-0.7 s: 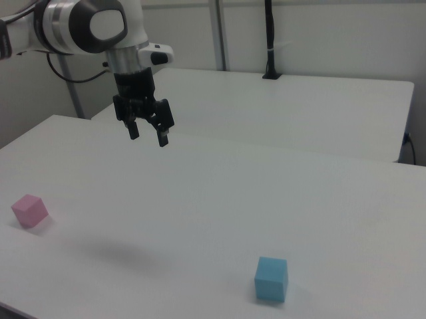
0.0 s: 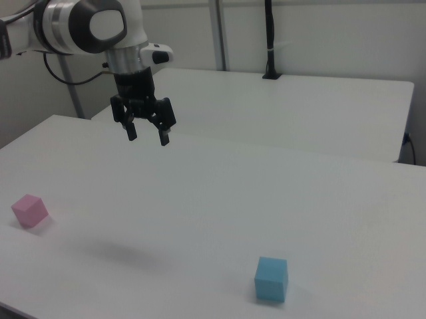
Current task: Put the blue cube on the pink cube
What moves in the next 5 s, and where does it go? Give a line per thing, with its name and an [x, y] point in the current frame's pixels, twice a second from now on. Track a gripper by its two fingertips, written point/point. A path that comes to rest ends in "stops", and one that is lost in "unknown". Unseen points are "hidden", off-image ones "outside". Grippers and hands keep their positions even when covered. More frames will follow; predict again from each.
blue cube: [272, 279] [272, 279] [272, 279] [272, 279] [272, 279] [267, 270] [254, 247] [224, 222] [149, 194] [74, 165] [43, 172]
gripper: [165, 144]/[136, 140] [172, 146]/[141, 142] [214, 165]/[178, 161] [277, 218]/[237, 214] [288, 261]/[247, 259] [296, 279]/[257, 279] [287, 281]/[262, 280] [246, 218]/[223, 215] [167, 171]/[147, 169] [84, 160]/[67, 160] [33, 179]/[19, 179]

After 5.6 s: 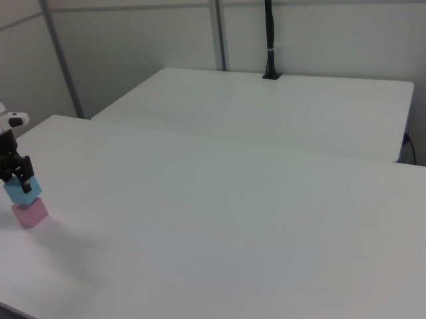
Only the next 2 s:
gripper: [28, 191]/[15, 191] [26, 196]/[11, 196] [33, 185]/[11, 185] [79, 143]/[54, 143] [149, 134]/[118, 131]

